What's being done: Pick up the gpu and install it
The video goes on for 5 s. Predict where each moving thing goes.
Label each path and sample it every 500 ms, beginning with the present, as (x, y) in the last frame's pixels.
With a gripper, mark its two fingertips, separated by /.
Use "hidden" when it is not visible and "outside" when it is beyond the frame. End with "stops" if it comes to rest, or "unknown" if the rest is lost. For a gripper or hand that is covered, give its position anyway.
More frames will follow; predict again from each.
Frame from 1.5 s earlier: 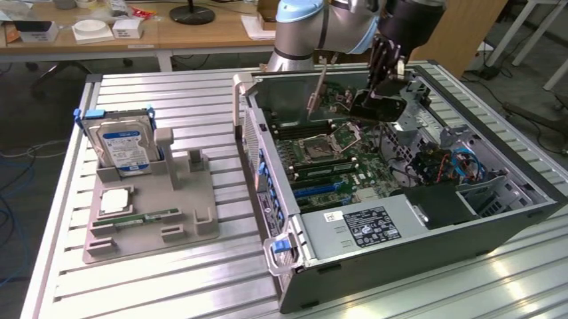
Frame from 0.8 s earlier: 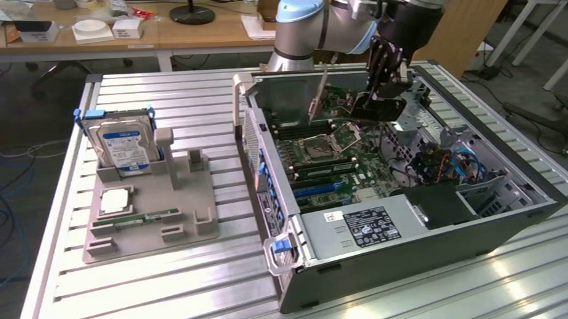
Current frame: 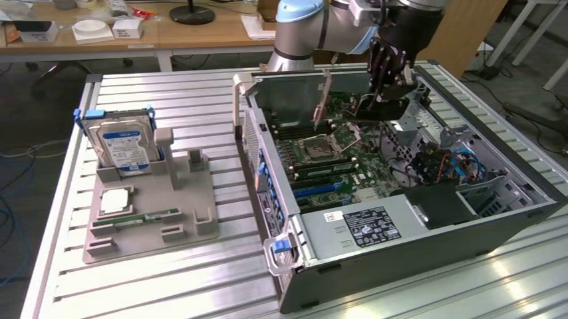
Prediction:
graphics card: (364, 106) (363, 108) (362, 109) (361, 111) (359, 112) (357, 113) (356, 114) (354, 115) (351, 117) (349, 120) (347, 122)
gripper: (375, 102)/(374, 97) (374, 103)/(373, 98) (373, 104)/(372, 99) (372, 106)/(371, 101) (371, 107)/(369, 102) (369, 108)/(368, 103) (368, 109)/(366, 104) (366, 110)/(364, 105) (364, 113)/(362, 107) (362, 115)/(360, 109) (359, 117)/(358, 112)

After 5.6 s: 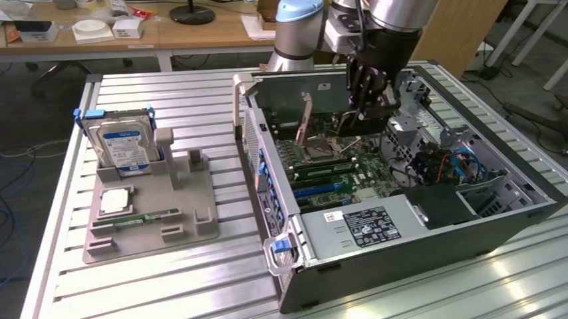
graphics card: (344, 125) (344, 128) (343, 131) (340, 135) (337, 138) (337, 142) (336, 144) (334, 146) (333, 149) (332, 152) (331, 153)
gripper: (357, 120)/(355, 114) (356, 123)/(354, 118) (354, 126)/(353, 121) (352, 130)/(350, 125) (350, 134)/(348, 128) (350, 136)/(348, 131) (348, 138)/(346, 133) (346, 141)/(344, 136) (345, 144)/(343, 138) (343, 146)/(342, 141) (342, 149)/(340, 143)

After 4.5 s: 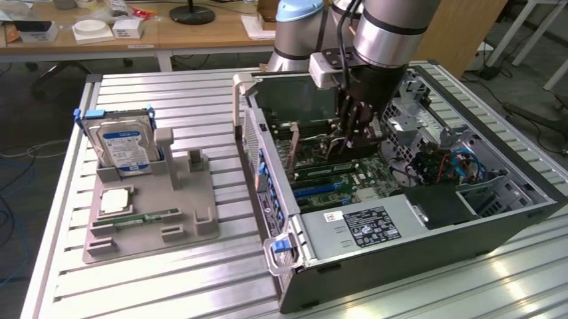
graphics card: (332, 152) (331, 153) (330, 156) (328, 159) (327, 161) (326, 162) (326, 162) (326, 163) (325, 166) stops
gripper: (343, 146)/(342, 141) (342, 149)/(340, 143) (341, 152)/(339, 146) (339, 155)/(337, 150) (338, 158)/(336, 153) (337, 159)/(335, 154) (336, 160)/(335, 154) (336, 161)/(334, 156) (335, 163)/(333, 158) stops

